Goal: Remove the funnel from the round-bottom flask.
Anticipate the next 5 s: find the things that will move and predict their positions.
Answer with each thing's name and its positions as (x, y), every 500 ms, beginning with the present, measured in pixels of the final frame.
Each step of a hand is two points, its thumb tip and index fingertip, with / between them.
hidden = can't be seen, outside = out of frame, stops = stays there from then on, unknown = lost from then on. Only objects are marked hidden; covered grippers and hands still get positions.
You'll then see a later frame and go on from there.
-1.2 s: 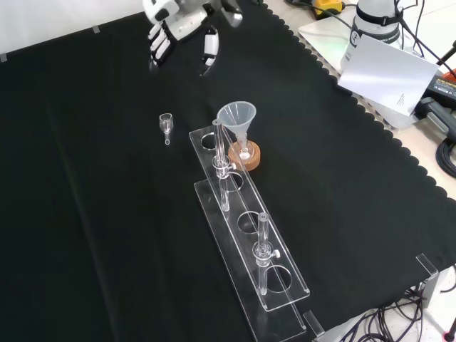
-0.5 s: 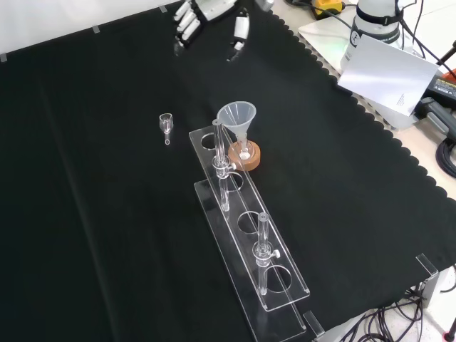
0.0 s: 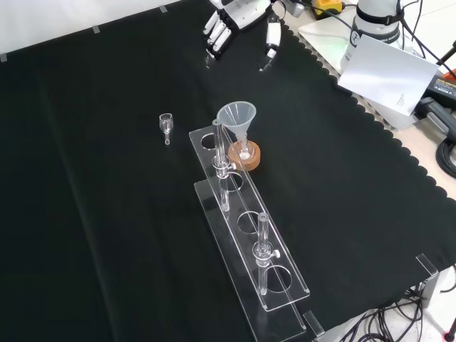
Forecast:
translucent plastic funnel: (238, 121) (238, 121) (238, 121) (238, 121) (238, 121) (238, 121) (238, 121) (238, 121) (241, 120) (242, 116) (242, 110)
white five-fingered robot hand: (261, 71)/(209, 66) (273, 80)/(214, 78) (273, 93)/(211, 95) (271, 103)/(208, 107) (270, 110)/(206, 116) (269, 115)/(205, 122) (269, 121)/(205, 127) (271, 124)/(208, 130) (270, 125)/(211, 129) (268, 122)/(213, 125) (268, 116)/(213, 120)

